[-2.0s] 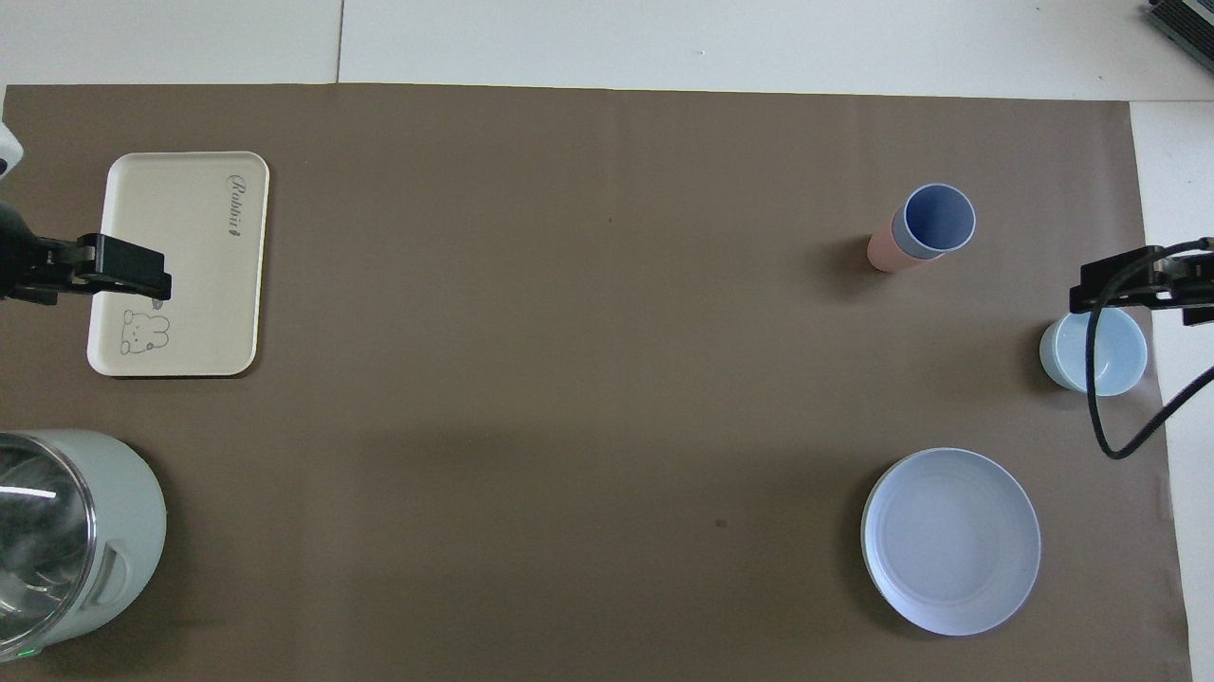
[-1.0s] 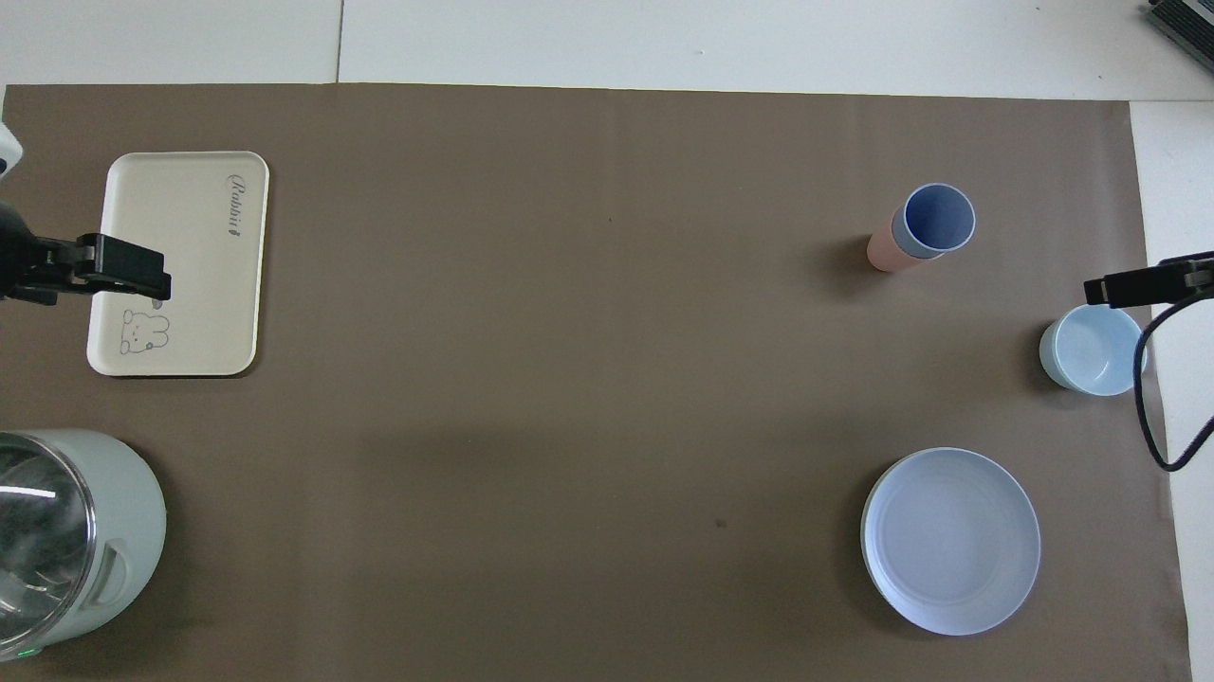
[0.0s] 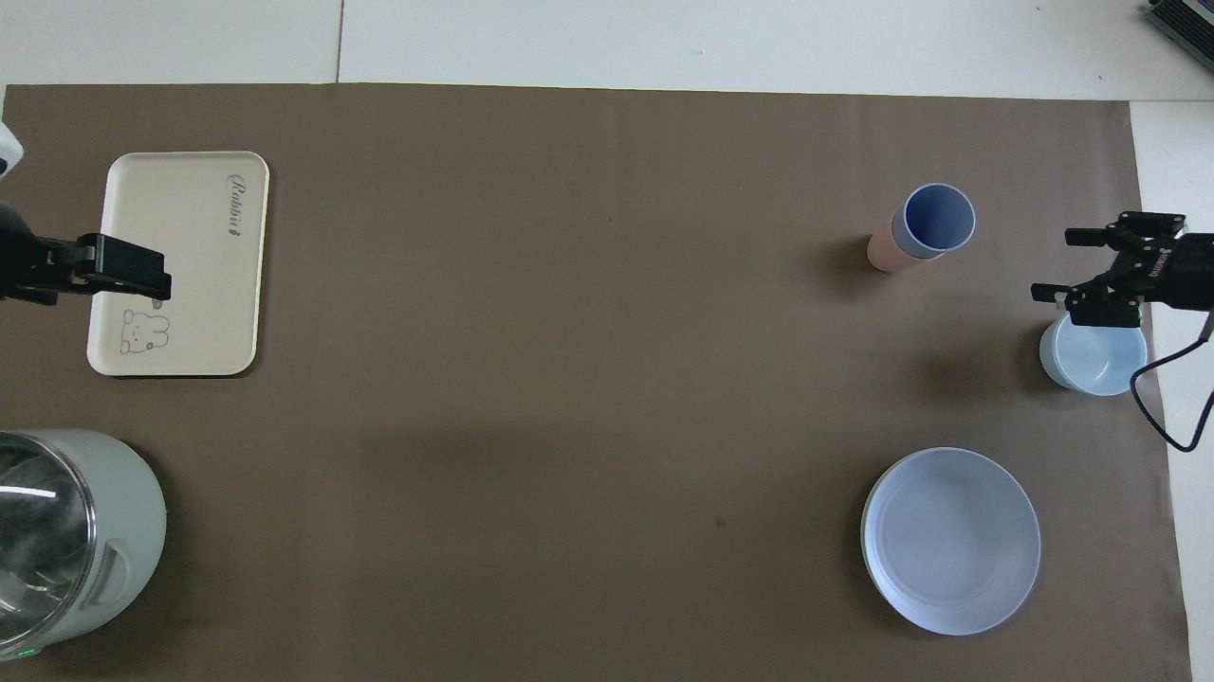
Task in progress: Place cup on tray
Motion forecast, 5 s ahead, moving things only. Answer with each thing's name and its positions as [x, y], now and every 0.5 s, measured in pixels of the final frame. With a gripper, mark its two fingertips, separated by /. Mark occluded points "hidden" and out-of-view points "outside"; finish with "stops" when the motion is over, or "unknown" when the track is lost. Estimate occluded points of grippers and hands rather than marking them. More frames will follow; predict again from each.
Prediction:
blue ribbed cup: [920, 227] [920, 227] [920, 227] [920, 227] [920, 224] [914, 225] [914, 225] [916, 224] [924, 199] [909, 168] [866, 149]
pink cup: [910, 233] [910, 233] [910, 233] [910, 233] [908, 231] [905, 231] [905, 231] [905, 230] [916, 207] [900, 189] [863, 180]
robot's left gripper: [159, 286]/[51, 291] [159, 286]/[51, 291] [159, 286]/[51, 291] [159, 286]/[51, 292] [159, 286]/[51, 292] [159, 286]/[51, 292] [159, 286]/[51, 292] [159, 286]/[51, 292] [159, 286]/[51, 291] [157, 261]/[56, 272] [225, 189]/[156, 217]
robot's right gripper: [1068, 236]/[1036, 287] [996, 230]/[972, 284] [966, 218]/[941, 273] [941, 213]/[916, 267] [939, 207]/[910, 260] [920, 208]/[891, 261] [915, 210]/[886, 262] [906, 206]/[879, 251] [919, 186]/[889, 229] [915, 162]/[878, 202] [876, 156]/[826, 191]

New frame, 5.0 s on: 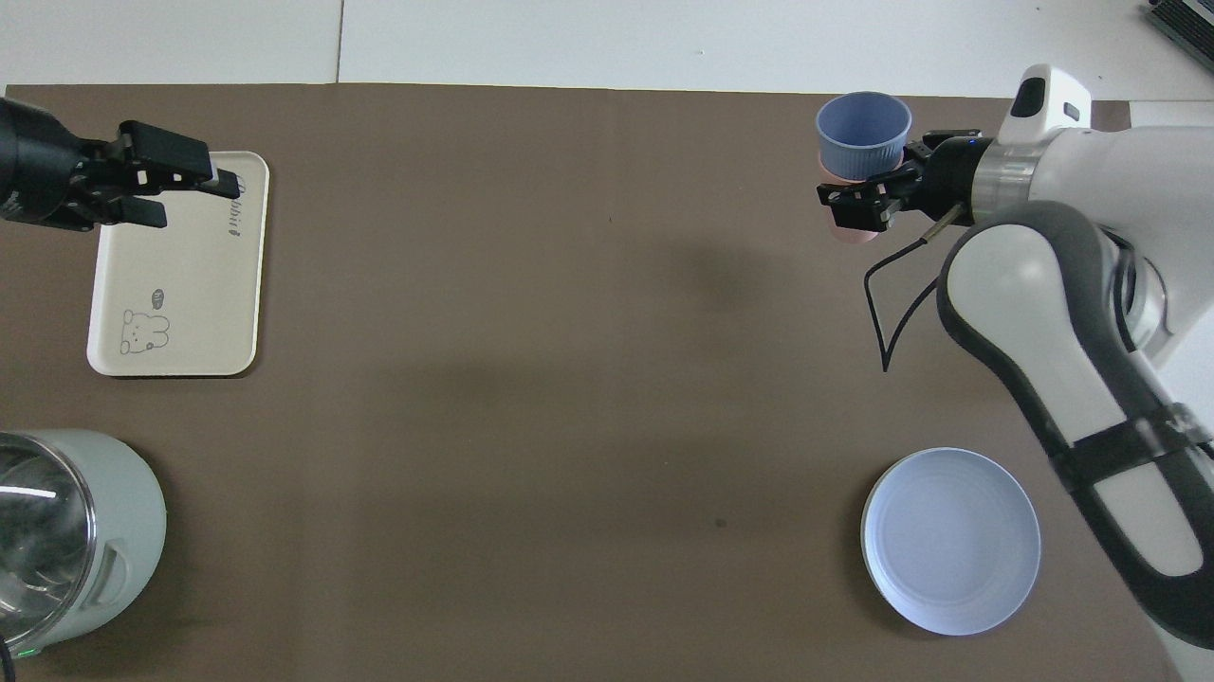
blue ribbed cup: [861, 148] [750, 184] [675, 236] [657, 245] [657, 243] [657, 241] [645, 219] [482, 171] [233, 121] [126, 159] [134, 210]
pink cup: [859, 180] [757, 218] [689, 274] [673, 283] [673, 283] [672, 282] [673, 279] [695, 258] [731, 225] [795, 184] [876, 151]
robot's left gripper: [235, 179]/[168, 208] [452, 96]/[398, 138] [565, 124]/[519, 158] [637, 199]/[594, 222] [636, 237]/[607, 251] [624, 240]/[619, 242] [618, 226]/[613, 229] [432, 127]/[427, 130] [147, 94]/[142, 97] [58, 168]/[53, 170] [90, 209]/[85, 211]
robot's right gripper: [869, 156]/[818, 191] [781, 189]/[722, 223] [722, 242]/[662, 278] [711, 251]/[653, 288] [707, 247]/[649, 284] [706, 249]/[647, 285] [706, 244]/[647, 281] [709, 241]/[650, 278] [747, 204]/[685, 239] [820, 153]/[759, 186] [900, 121]/[846, 151]

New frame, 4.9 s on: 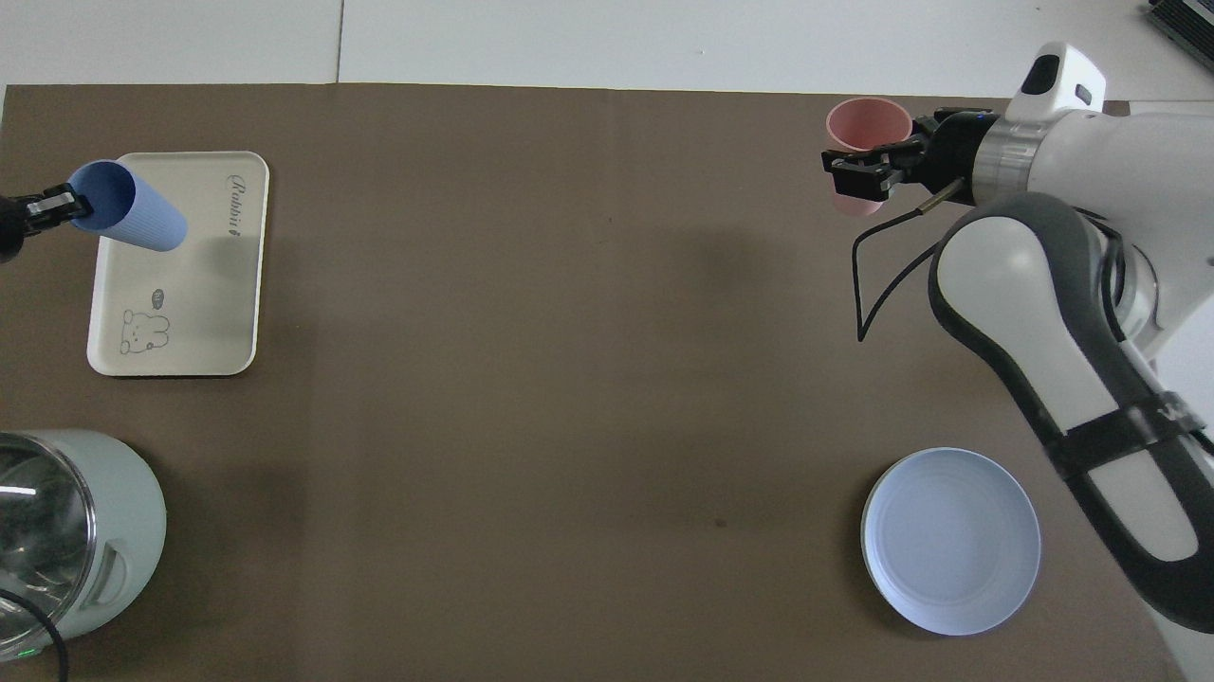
blue ribbed cup: [129, 207] [155, 222] stops
pink cup: [867, 153] [911, 144] [924, 176] [923, 200] [913, 220] stops
robot's left gripper: [80, 203]/[75, 205] [111, 217]/[107, 218] [111, 222]/[107, 223] [107, 220]/[99, 222] [122, 199]/[67, 212] [117, 185]/[51, 195] [132, 187]/[48, 189] [162, 233]/[67, 228] [144, 264]/[42, 257] [178, 269]/[74, 259] [159, 276]/[56, 270]
robot's right gripper: [888, 126]/[832, 156] [922, 118]/[875, 149] [929, 151]/[890, 187] [934, 174]/[900, 215] [918, 194]/[885, 236] [923, 196]/[885, 245] [931, 186]/[892, 235] [951, 162]/[903, 207] [967, 156]/[909, 192] [976, 167]/[905, 195] [1036, 224]/[951, 241]

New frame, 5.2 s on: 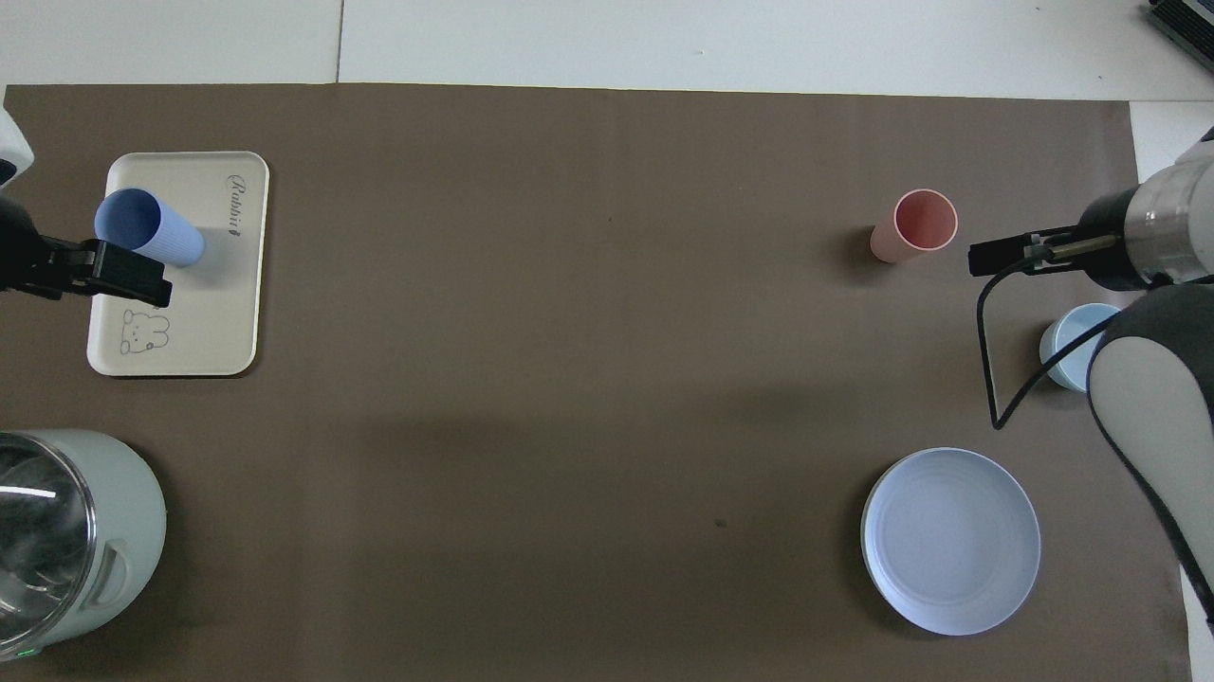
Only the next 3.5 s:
robot's left gripper: [159, 292]/[57, 286] [157, 344]/[54, 338] [154, 349]/[51, 343] [154, 334]/[51, 327] [147, 324]/[44, 319] [134, 312]/[29, 308] stops
robot's right gripper: [1071, 250]/[978, 260] [1105, 301]/[1003, 297] [1114, 319]/[1010, 311] [1175, 342]/[1066, 333] [1170, 344]/[1062, 336] [1156, 344]/[1048, 338] [1163, 349]/[1054, 342] [1168, 348]/[1059, 342]

